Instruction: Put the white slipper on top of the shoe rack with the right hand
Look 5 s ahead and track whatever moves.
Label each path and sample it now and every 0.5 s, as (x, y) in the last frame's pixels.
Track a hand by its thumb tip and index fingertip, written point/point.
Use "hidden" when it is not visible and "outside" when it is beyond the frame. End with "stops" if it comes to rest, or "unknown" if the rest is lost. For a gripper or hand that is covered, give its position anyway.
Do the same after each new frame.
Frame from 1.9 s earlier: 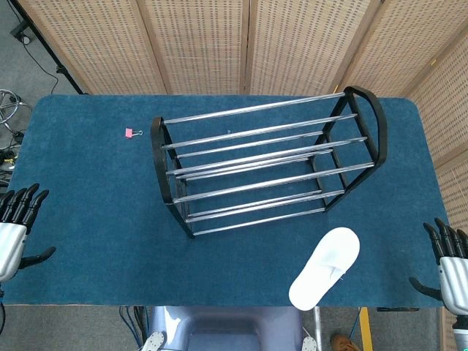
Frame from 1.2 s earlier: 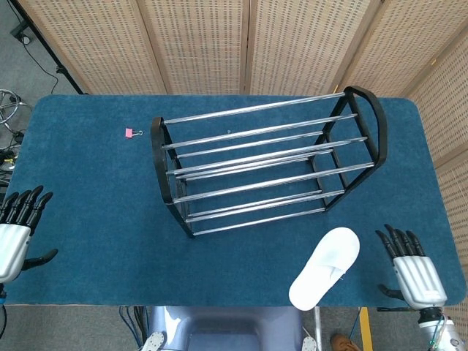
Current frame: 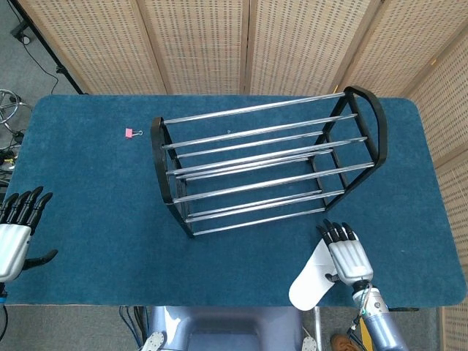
white slipper: (325, 268) (325, 268) (327, 271) (328, 271) (332, 277) (324, 271) (312, 262) (314, 260) (323, 267) (331, 267) (331, 261)
right robot hand: (325, 275)/(317, 226) (330, 272)/(324, 223) (344, 273)/(339, 223) (338, 263)/(331, 235) (335, 259)/(331, 243) (319, 250)/(312, 240) (306, 241)/(299, 231) (306, 239)/(299, 230) (312, 245)/(304, 236) (318, 244)/(310, 233) (319, 236)/(311, 225)

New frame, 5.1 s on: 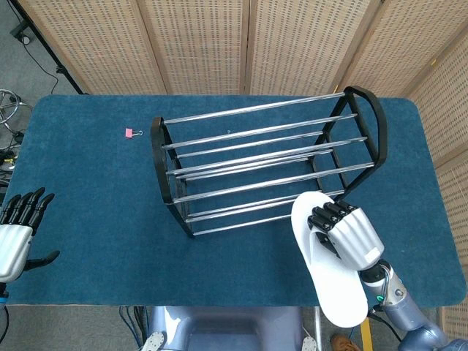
white slipper: (328, 258) (303, 243) (301, 222) (296, 205) (293, 193) (292, 184) (287, 176) (287, 171) (283, 168) stops
left robot hand: (59, 252)/(54, 194) (55, 249)/(48, 192) (56, 249)/(49, 192) (55, 248)/(47, 189) (55, 247)/(47, 189) (53, 246)/(45, 188) (51, 246)/(41, 188) (51, 245)/(41, 187) (51, 246)/(42, 188) (53, 248)/(44, 189) (56, 249)/(48, 191)
right robot hand: (317, 233)/(309, 222) (292, 218)/(285, 208) (292, 197)/(286, 189) (289, 182)/(283, 172) (287, 168)/(282, 160) (287, 158)/(282, 148) (284, 156)/(278, 144) (286, 155)/(280, 132) (288, 164)/(281, 126) (296, 181)/(286, 145) (313, 207)/(302, 174)

